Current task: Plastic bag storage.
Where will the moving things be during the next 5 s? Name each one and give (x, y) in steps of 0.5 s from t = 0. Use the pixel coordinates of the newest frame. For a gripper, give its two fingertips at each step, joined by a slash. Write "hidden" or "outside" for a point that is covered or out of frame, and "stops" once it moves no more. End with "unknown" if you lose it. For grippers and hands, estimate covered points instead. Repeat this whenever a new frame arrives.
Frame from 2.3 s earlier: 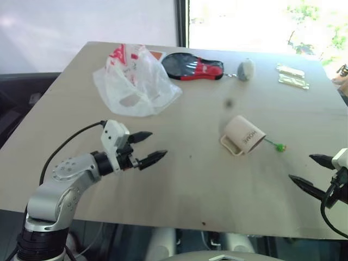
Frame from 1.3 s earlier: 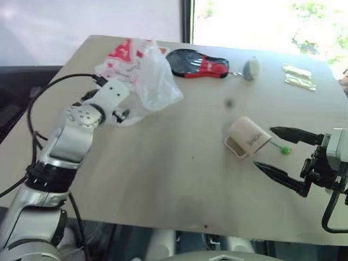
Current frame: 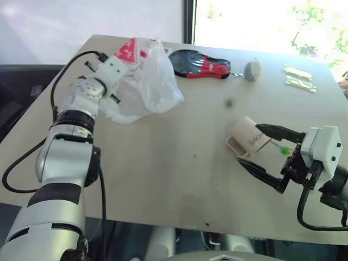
white plastic bag with red print: (140, 82) (150, 79) (169, 90) (166, 96) (165, 98) (162, 100) (154, 102) (163, 105) (166, 105) (181, 101) (187, 103)
pink HOME mug: (248, 136) (248, 136) (246, 133) (217, 132) (201, 133) (215, 111) (202, 106) (220, 71) (191, 93) (184, 98) (186, 92)
left gripper: (129, 86)/(109, 68) (136, 52)/(133, 51) (164, 57)/(161, 55) (167, 61)/(164, 59) (166, 60)/(163, 58) (163, 68)/(160, 67) (165, 77)/(162, 75) (165, 77)/(163, 76) (165, 78)/(162, 77) (172, 81)/(169, 80) (181, 80)/(178, 78)
right gripper: (236, 158)/(255, 126) (254, 167)/(277, 148) (246, 133)/(251, 134) (217, 137)/(221, 136) (201, 142)/(206, 141) (213, 121)/(217, 120) (200, 119)/(205, 118) (215, 84)/(220, 83) (190, 102)/(194, 101) (181, 106)/(185, 103) (197, 106)/(205, 98)

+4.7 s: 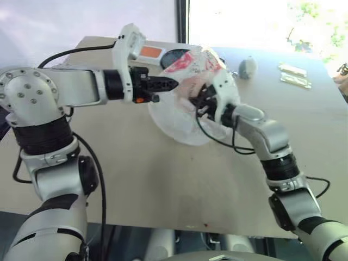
white plastic bag with red print: (194, 97) (183, 108) (182, 111) (186, 113) (184, 112) (182, 112) (181, 111) (182, 113) (182, 114) (184, 111) (179, 108)
pink HOME mug: (195, 90) (180, 94) (174, 100) (172, 110) (172, 109) (172, 108) (170, 107) (170, 107) hidden hidden hidden
left gripper: (179, 84)/(176, 82) (182, 77)/(179, 75) (185, 84)/(182, 82) (185, 95)/(182, 93) (180, 88)/(177, 87) (174, 83)/(171, 81) (173, 80)/(171, 79) (178, 87)/(174, 84) (184, 113)/(179, 100) (184, 153)/(182, 115) (200, 158)/(190, 138)
right gripper: (188, 98)/(193, 96) (204, 112)/(213, 100) (237, 126)/(247, 114) (275, 147)/(282, 141) (243, 135)/(247, 128) (197, 123)/(203, 109) (196, 113)/(207, 98) (215, 115)/(224, 104) (214, 114)/(218, 109) (214, 109)/(216, 107) (211, 105)/(214, 103)

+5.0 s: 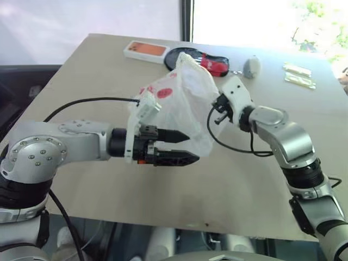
white plastic bag with red print: (179, 108) (178, 108) (179, 106) (180, 107) (179, 105) (179, 104) (180, 105) (181, 105) (182, 105) (182, 108) (181, 94)
left gripper: (200, 158)/(190, 138) (219, 154)/(203, 139) (210, 148)/(195, 127) (197, 140)/(182, 123) (212, 135)/(194, 124) (217, 131)/(199, 121) (213, 129)/(197, 119) (209, 127)/(195, 117) (194, 136)/(181, 115) (204, 150)/(192, 133) (180, 107)/(176, 105)
right gripper: (211, 105)/(214, 103) (210, 105)/(213, 103) (210, 105)/(213, 103) (204, 107)/(207, 105) (204, 106)/(206, 104) (204, 105)/(207, 103) (206, 101)/(209, 99) (208, 97)/(211, 95) (213, 96)/(215, 94) (216, 98)/(219, 96) (218, 86)/(221, 85)

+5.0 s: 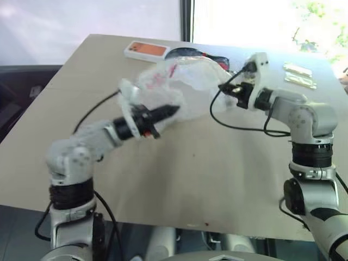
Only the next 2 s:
white plastic bag with red print: (181, 94) (174, 46) (184, 51) (194, 57) (203, 70)
pink HOME mug: hidden (182, 73) (188, 77) (195, 81) (200, 91)
left gripper: (180, 107)/(176, 105) (84, 0)/(80, 0) (110, 12)/(106, 12) (136, 24)/(132, 24) (161, 49)/(157, 49)
right gripper: (218, 86)/(221, 85) (244, 0)/(247, 0) (244, 10)/(249, 9) (245, 19)/(250, 18) (241, 42)/(246, 41)

